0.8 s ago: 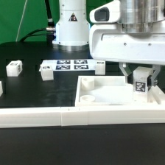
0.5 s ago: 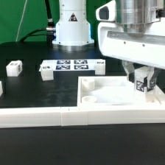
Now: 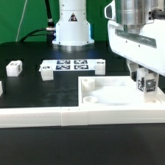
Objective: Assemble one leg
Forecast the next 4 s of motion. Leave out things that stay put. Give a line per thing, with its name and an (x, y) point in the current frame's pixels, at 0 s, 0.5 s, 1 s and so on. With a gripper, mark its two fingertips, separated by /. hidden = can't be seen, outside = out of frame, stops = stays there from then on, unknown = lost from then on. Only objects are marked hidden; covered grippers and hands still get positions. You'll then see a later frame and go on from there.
white table leg with tags: (147, 85) (146, 85) (146, 85) (146, 85) (146, 85) (144, 85) (143, 85) (134, 84) (135, 84)
white square tabletop: (119, 96) (119, 96) (119, 96) (119, 96) (118, 96) (116, 95) (115, 95) (108, 91) (108, 93)
gripper: (138, 81)/(147, 85) (136, 79)/(152, 88) (136, 79)/outside (133, 83)/outside (133, 85)/(163, 79) (140, 84)/(154, 81) (137, 83)/(152, 83) (129, 81)/(143, 85) (121, 80)/(143, 86)

